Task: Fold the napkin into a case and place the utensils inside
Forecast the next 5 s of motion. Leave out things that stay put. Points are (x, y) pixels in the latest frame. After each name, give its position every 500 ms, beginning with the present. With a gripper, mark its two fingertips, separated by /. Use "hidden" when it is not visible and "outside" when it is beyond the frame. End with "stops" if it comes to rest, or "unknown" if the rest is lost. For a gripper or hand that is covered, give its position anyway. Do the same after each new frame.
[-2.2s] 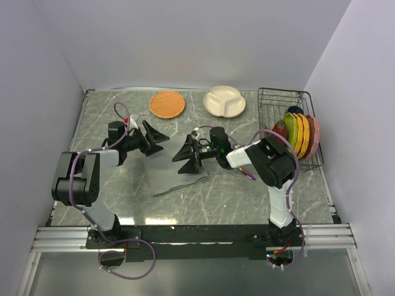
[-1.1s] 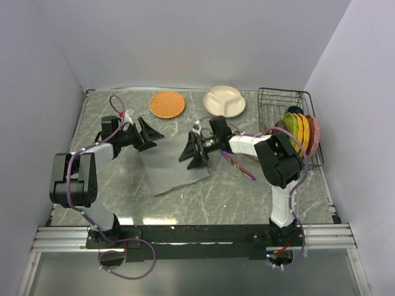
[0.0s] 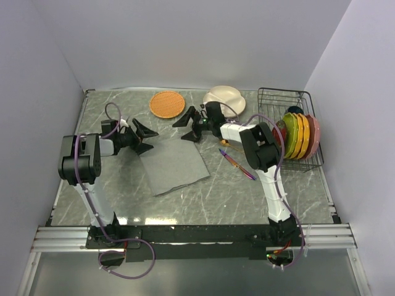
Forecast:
robot's left gripper: (152, 147)/(158, 134) (131, 123)/(145, 125) (139, 152)/(151, 156) (131, 154)/(144, 163) (150, 172)/(150, 181) (158, 185)/(157, 192) (158, 188)/(156, 196) (158, 188)/(157, 193) (160, 185)/(159, 188) stops
robot's right gripper: (173, 126)/(182, 137) (182, 131)/(194, 137) (198, 147)/(212, 150) (201, 145)/(214, 147) (200, 147)/(213, 148) (200, 148)/(214, 150) stops

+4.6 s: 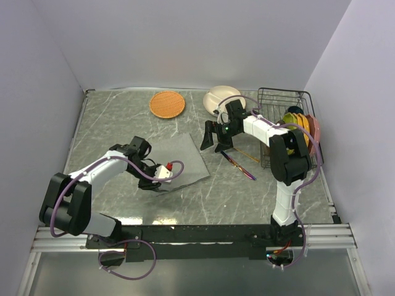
robot's left gripper: (161, 185)/(159, 191) (161, 185)/(160, 187) (170, 161)/(170, 161) (178, 145)/(178, 145) (180, 140)/(180, 140) (184, 142)/(184, 142) (186, 139)/(186, 139) (187, 137)/(187, 137) (189, 133)/(188, 136) (155, 97)/(162, 108) (164, 154)/(169, 148)
robot's right gripper: (201, 149)/(214, 151) (201, 150)/(215, 152) (202, 150)/(214, 152) (206, 150)/(213, 151) (207, 153)/(210, 154) (208, 157)/(210, 158) (207, 159)/(210, 160) (205, 162)/(206, 162) (204, 163)/(205, 163) (204, 150)/(207, 150) (179, 153)/(187, 156)

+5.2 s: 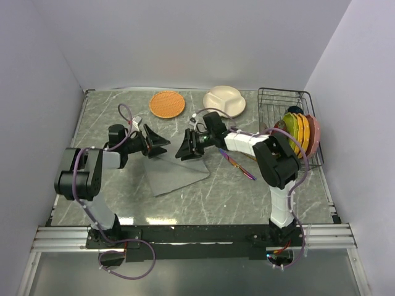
robot's left gripper: (166, 150)/(170, 142) (168, 147)/(171, 138) (168, 148)/(169, 139) (166, 148)/(168, 139) (166, 148)/(167, 139) (164, 139)/(166, 132) (191, 163)/(195, 154) (189, 159)/(191, 150) (171, 145)/(173, 137) (159, 138)/(162, 132) (159, 146)/(161, 139)
robot's right gripper: (175, 157)/(180, 159) (173, 160)/(175, 162) (181, 165)/(183, 166) (190, 169)/(192, 170) (194, 176)/(195, 177) (191, 161)/(193, 162) (195, 172)/(195, 172) (195, 172)/(195, 172) (195, 172)/(195, 172) (195, 171)/(195, 171) (194, 167)/(194, 167)

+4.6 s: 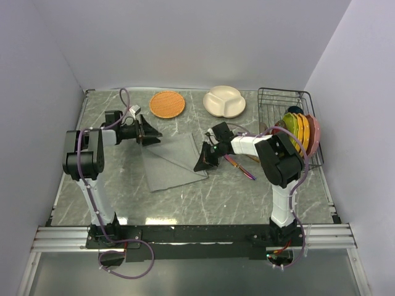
grey cloth napkin: (173, 163) (173, 163) (173, 163) (173, 164) (174, 169) (174, 174) (175, 175) stops
robot's left gripper: (160, 141)/(162, 135) (159, 145)/(161, 139) (151, 133)/(156, 130) (142, 137)/(151, 137) (152, 144)/(158, 145) (159, 149)/(165, 153) (178, 142)/(180, 147) (181, 149)/(181, 151) (179, 153)/(179, 153) stops
robot's right gripper: (194, 170)/(194, 170) (196, 168)/(196, 168) (195, 157)/(196, 157) (196, 155)/(202, 155) (202, 169)/(203, 169) (200, 180)/(208, 180) (201, 142)/(209, 143) (197, 145)/(206, 148) (193, 141)/(203, 144) (189, 147)/(198, 148) (191, 153)/(195, 153)

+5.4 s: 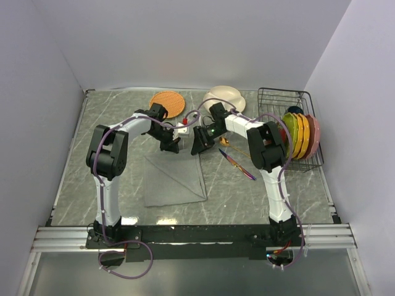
grey cloth napkin: (174, 178) (174, 178) (173, 178) (173, 177) (174, 176) (175, 177) (175, 167) (179, 113) (181, 137) (179, 152) (176, 161)
robot's left gripper: (179, 152)/(179, 152) (171, 138)/(171, 148) (156, 146)/(157, 153) (156, 150)/(157, 156) (154, 154)/(154, 158) (151, 157)/(151, 161) (151, 147)/(151, 147) (149, 101)/(149, 101) (153, 145)/(153, 145) (151, 169)/(151, 169) (149, 180)/(149, 182)
robot's right gripper: (191, 154)/(195, 154) (192, 155)/(192, 155) (190, 153)/(190, 153) (190, 153)/(190, 153) (190, 152)/(190, 152) (190, 152)/(190, 152) (194, 146)/(194, 146) (200, 100)/(200, 100) (201, 148)/(201, 148) (199, 170)/(199, 170) (198, 182)/(198, 182)

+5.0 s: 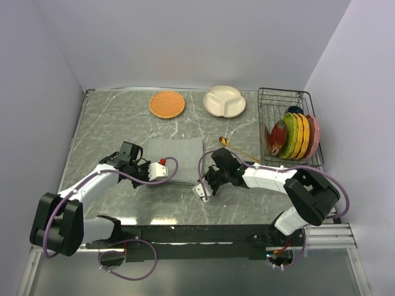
robot's left gripper: (149, 180)/(149, 183) (146, 165)/(148, 176) (154, 169)/(155, 172) (153, 172)/(154, 175) (151, 173)/(152, 179) (142, 111)/(157, 122) (160, 132)/(168, 126) (164, 140)/(170, 133) (158, 144)/(162, 136) (165, 157)/(170, 151) (158, 164)/(161, 155)
robot's right gripper: (198, 182)/(198, 182) (205, 183)/(199, 165) (206, 141)/(209, 139) (198, 142)/(198, 142) (199, 152)/(200, 152) (189, 108)/(201, 103) (181, 135)/(189, 145) (182, 135)/(189, 146) (188, 131)/(195, 142) (174, 147)/(181, 156) (184, 151)/(190, 161)

